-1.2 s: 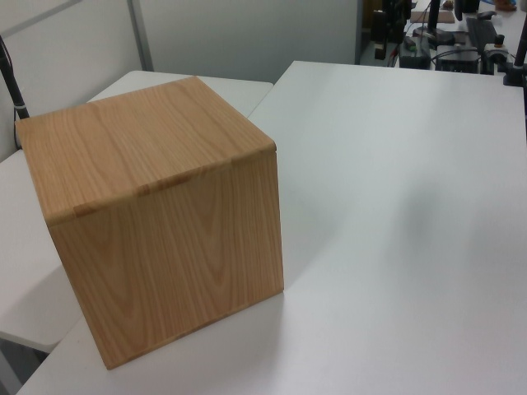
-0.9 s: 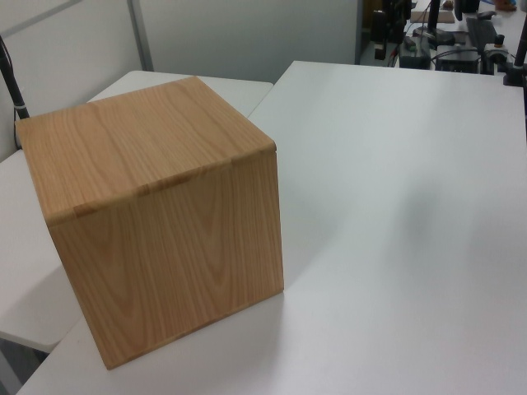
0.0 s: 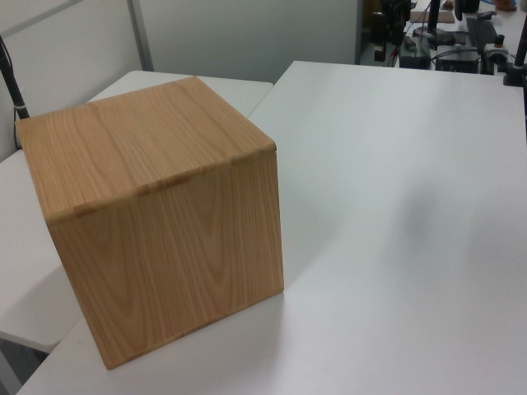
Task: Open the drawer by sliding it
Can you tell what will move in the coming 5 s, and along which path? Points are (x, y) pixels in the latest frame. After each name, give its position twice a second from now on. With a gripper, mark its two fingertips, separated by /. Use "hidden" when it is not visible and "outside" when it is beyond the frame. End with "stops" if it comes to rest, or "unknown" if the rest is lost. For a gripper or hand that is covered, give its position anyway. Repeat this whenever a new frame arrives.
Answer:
gripper: (396, 46)/(380, 61) (404, 48)/(383, 63) (395, 61)/(369, 71) (350, 81)/(318, 80) (314, 99)/(281, 91) (282, 126)/(249, 113) (259, 134)/(236, 122) (249, 132)/(239, 126) (250, 132)/(238, 126) (254, 135)/(235, 125) (249, 141)/(239, 137)

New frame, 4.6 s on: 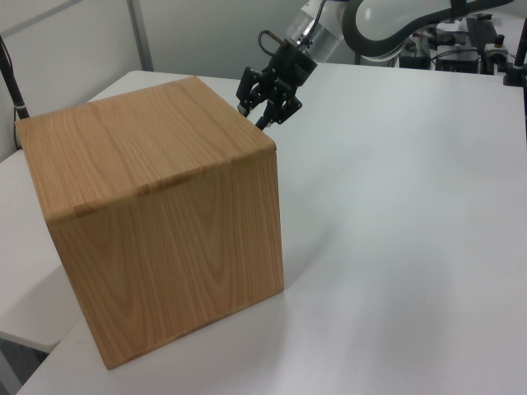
wooden drawer: hidden hidden hidden hidden hidden hidden (190, 166) (234, 152) (272, 140) (279, 138) (279, 138)
gripper: (253, 135)/(235, 126) (247, 142)/(240, 138) (248, 140)/(239, 136) (249, 140)/(239, 134) (249, 135)/(240, 130) (251, 134)/(245, 131) (266, 129)/(261, 126) (311, 114)/(306, 112) (348, 101)/(343, 99) (365, 70)/(345, 61) (422, 30)/(393, 33)

